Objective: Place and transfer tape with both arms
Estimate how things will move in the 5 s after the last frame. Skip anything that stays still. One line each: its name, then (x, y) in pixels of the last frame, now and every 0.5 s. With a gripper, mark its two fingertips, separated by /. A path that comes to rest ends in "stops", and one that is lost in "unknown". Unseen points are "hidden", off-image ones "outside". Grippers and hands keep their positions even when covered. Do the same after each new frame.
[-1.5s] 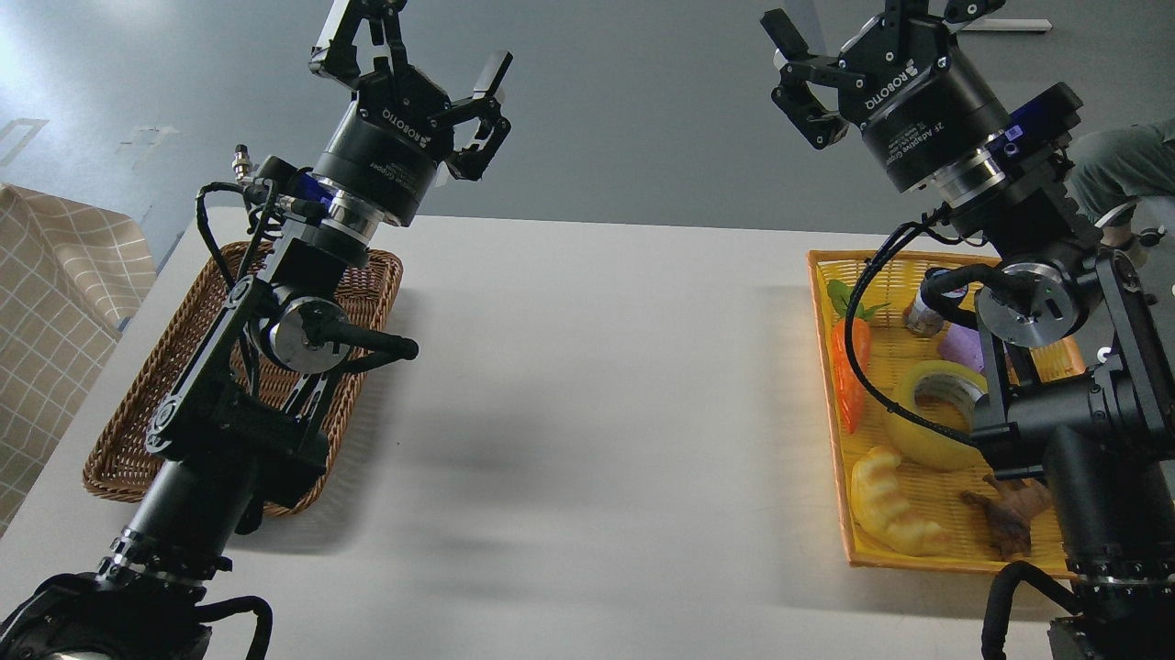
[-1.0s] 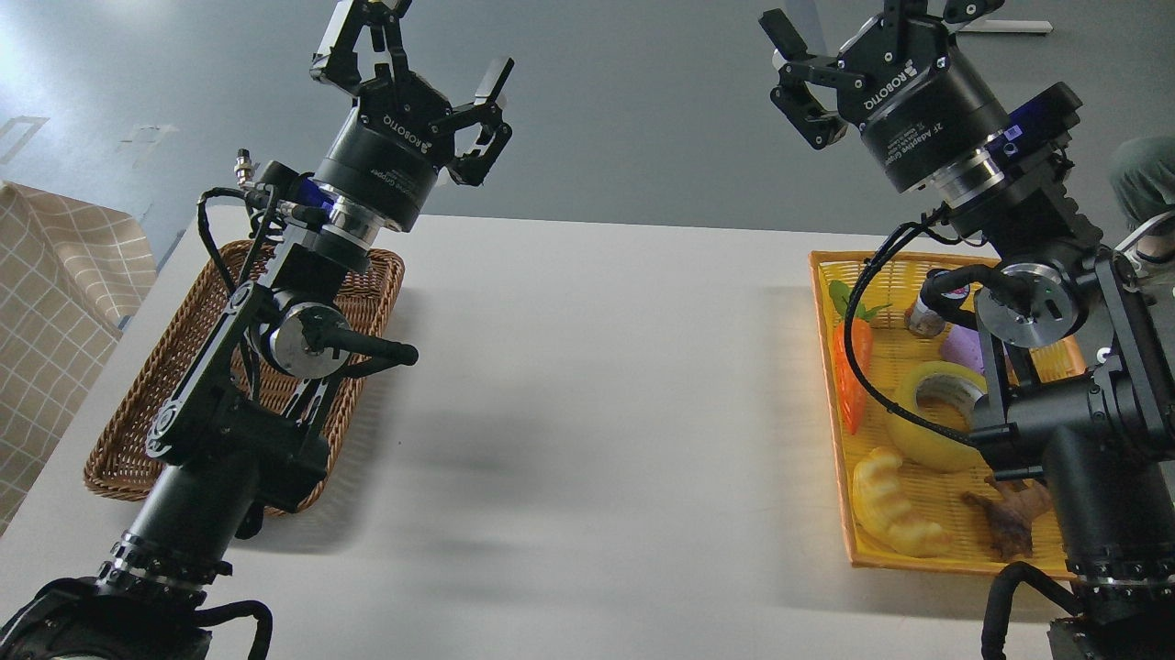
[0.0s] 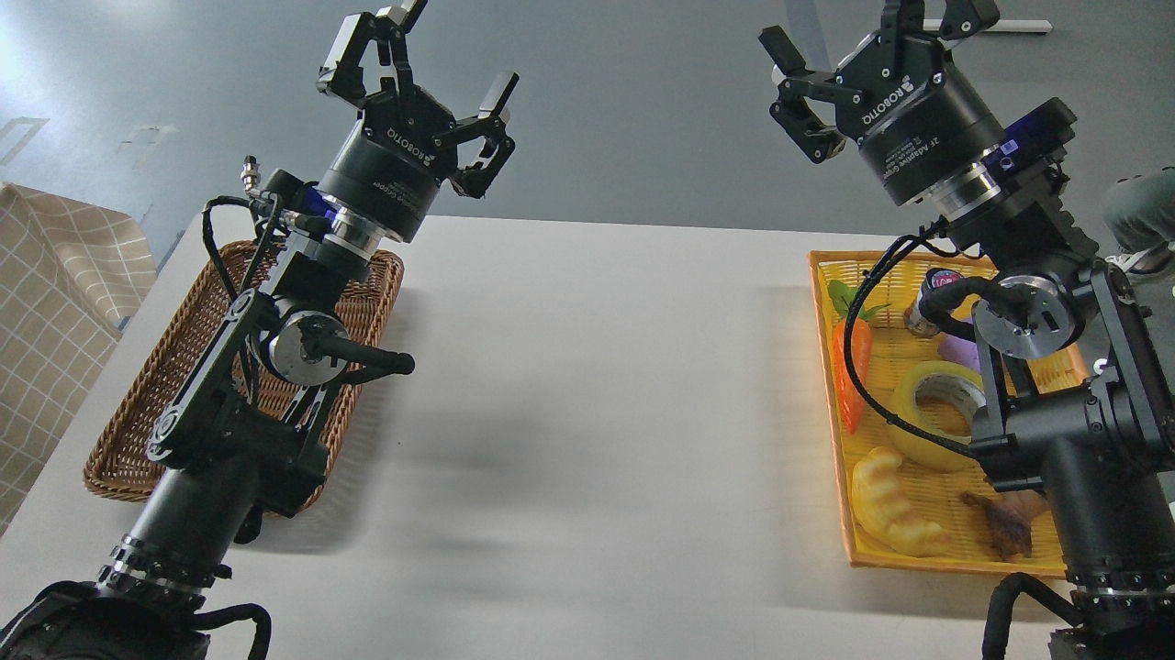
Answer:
robot's left gripper: outside/(502, 68) outside/(496, 60) outside/(493, 63) outside/(490, 71) outside/(491, 72) outside/(486, 70) outside/(473, 65) outside/(471, 71) (380, 7)/(461, 82) (373, 16)/(454, 90) (370, 15)/(451, 89)
robot's right gripper: outside/(773, 23) outside/(773, 29) outside/(775, 24) outside/(880, 23) outside outside (1147, 43)/(1170, 116) (1064, 154)/(1128, 190) (1001, 277)/(1083, 284) (969, 346)/(1043, 360) (961, 386)/(1037, 397)

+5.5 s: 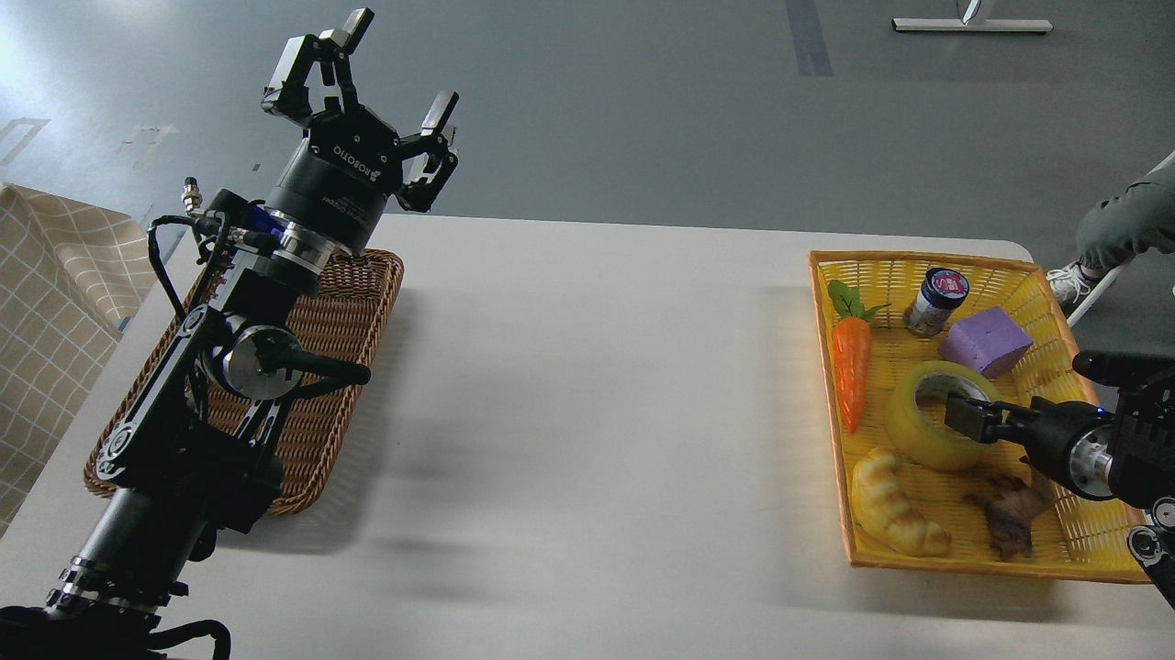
yellow tape roll: (946, 414) (946, 414) (946, 414) (946, 414) (939, 414) (924, 380) (928, 218) (755, 180) (633, 237) (594, 300) (602, 352)
robot's left gripper: (362, 13)/(443, 88) (354, 9)/(436, 84) (352, 9)/(434, 84) (350, 11)/(431, 86) (348, 12)/(428, 87) (348, 23)/(427, 97) (349, 26)/(428, 99) (346, 35)/(424, 108) (342, 43)/(419, 114) (332, 47)/(410, 118) (329, 47)/(407, 118)
robot's right gripper: (948, 399)/(1024, 406) (941, 407)/(997, 413) (952, 407)/(992, 410) (958, 406)/(981, 408) (965, 408)/(971, 408) (949, 380)/(955, 381) (964, 209)/(970, 210) (791, 171)/(797, 170) (646, 230)/(652, 229) (618, 299)/(624, 297) (626, 341)/(632, 340)

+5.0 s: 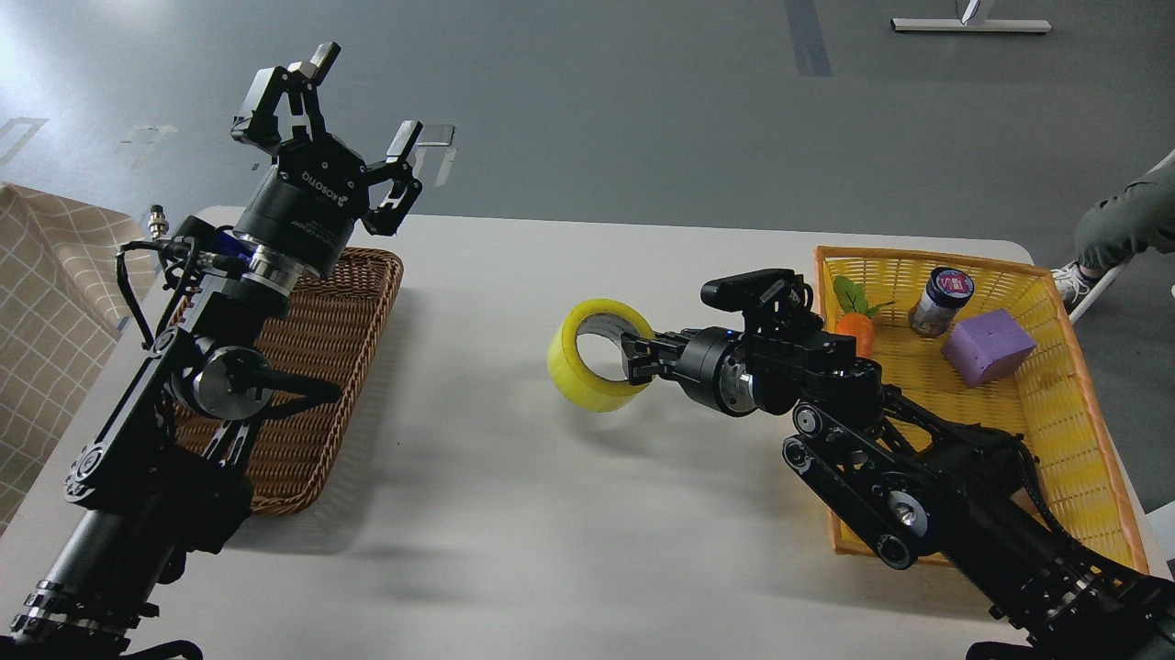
yellow tape roll: (602, 354) (604, 381) (611, 392) (615, 392) (622, 383) (636, 388) (624, 374) stops
robot's left gripper: (328, 47)/(406, 117) (310, 40)/(391, 110) (302, 35)/(384, 106) (291, 31)/(374, 102) (283, 30)/(368, 101) (277, 32)/(362, 103) (281, 37)/(365, 108) (269, 34)/(352, 106) (255, 20)/(339, 95) (276, 31)/(355, 107) (220, 2)/(320, 74)
robot's right gripper: (626, 343)/(631, 342) (628, 369)/(634, 368) (633, 381)/(640, 379) (634, 386)/(646, 383) (638, 395)/(667, 388) (648, 368)/(710, 360) (644, 285)/(708, 283) (625, 137)/(696, 141) outside/(789, 55) outside outside/(999, 18)

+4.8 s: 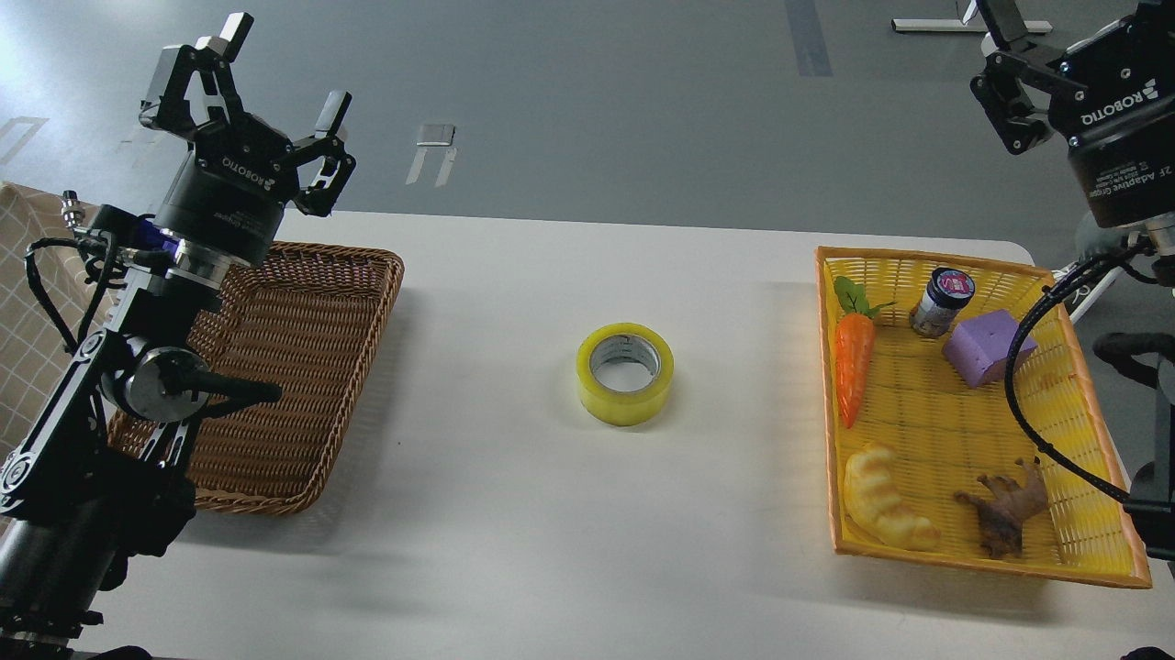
robot's left gripper: (239, 16)/(333, 88) outside/(311, 52) (354, 39)/(409, 121) (479, 126)/(477, 194) (550, 225)/(496, 238) (633, 263)/(565, 258) (612, 291)/(544, 276) (629, 307)/(561, 292) (632, 324)/(566, 316) (635, 341)/(568, 329) (617, 339)/(573, 331)
robot's right gripper: outside outside/(976, 25) outside/(977, 28) outside/(984, 24) outside/(1009, 21) outside/(1008, 21) outside/(1031, 25) outside/(1035, 33) outside/(1047, 47) outside/(1067, 45) outside/(1068, 47)

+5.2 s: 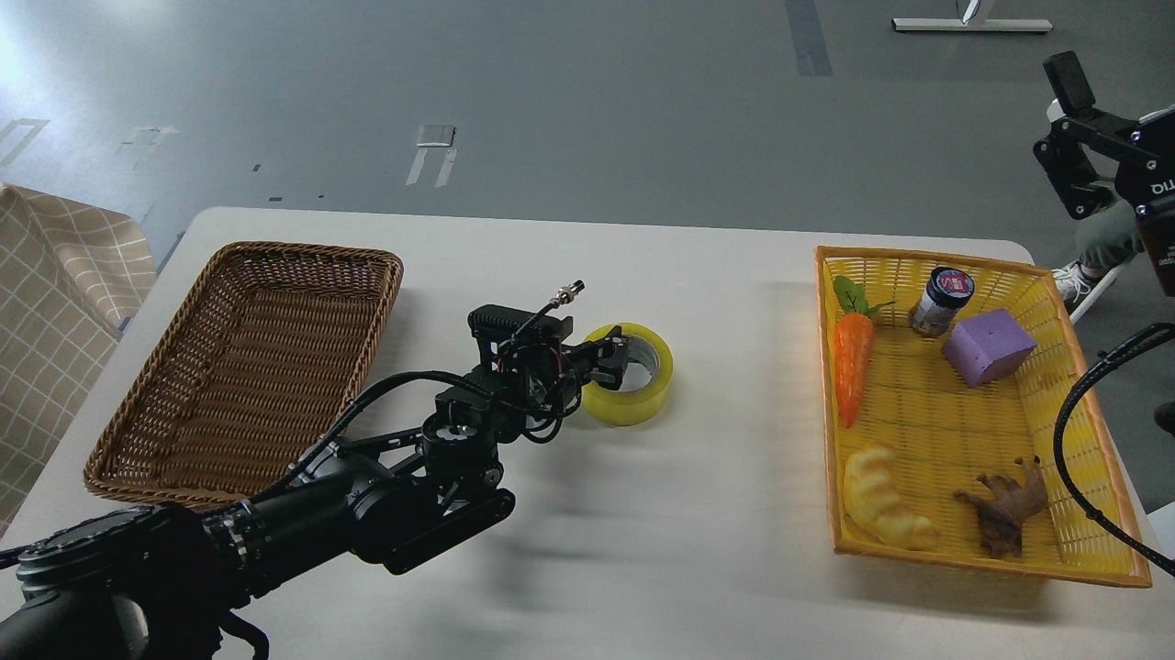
yellow tape roll: (624, 374) (624, 374) (623, 374) (616, 375) (612, 380) (614, 369) (583, 320) (438, 249) (277, 246) (230, 319) (233, 361)
robot's left gripper: (619, 335)/(575, 326) (624, 350)/(577, 336) (614, 354)/(567, 340) (601, 362)/(573, 353) (589, 379)/(584, 377) (592, 357)/(590, 356) (582, 308)/(580, 307) (405, 216)/(403, 215) (239, 243)/(236, 241) (193, 309)/(190, 308) (212, 354)/(209, 353)
robot's right gripper: outside/(1067, 48) outside/(1070, 54) outside/(1070, 61) outside/(1072, 67) outside/(1071, 80) outside/(1064, 101) outside/(1064, 106) outside/(1064, 108) outside/(1061, 110) outside/(1055, 130) outside/(1046, 138)

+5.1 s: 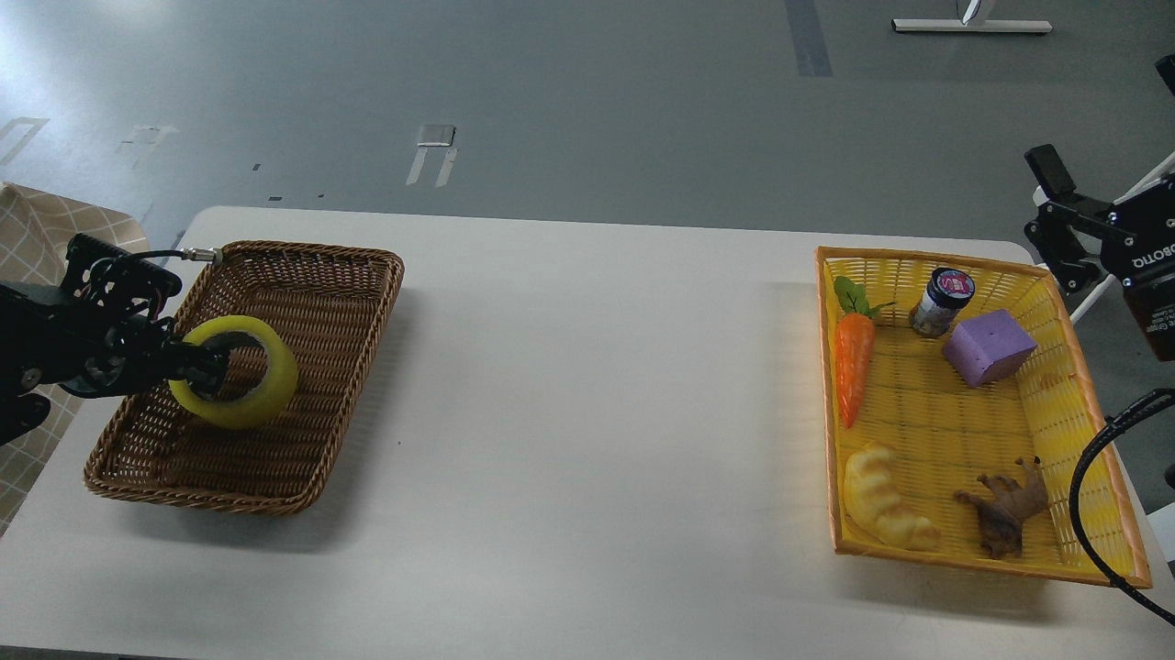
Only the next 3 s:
yellow tape roll: (233, 370) (264, 373) stops
robot's left gripper: (219, 355)/(216, 354) (263, 355)/(231, 340) (260, 366)/(206, 338) (295, 229)/(234, 212) outside outside outside/(485, 47)
robot's right gripper: (1171, 62)/(1043, 146) (1171, 78)/(1046, 160) (1167, 83)/(1043, 165) (1163, 88)/(1041, 168) outside/(1053, 129) outside/(1025, 80) outside/(944, 36)

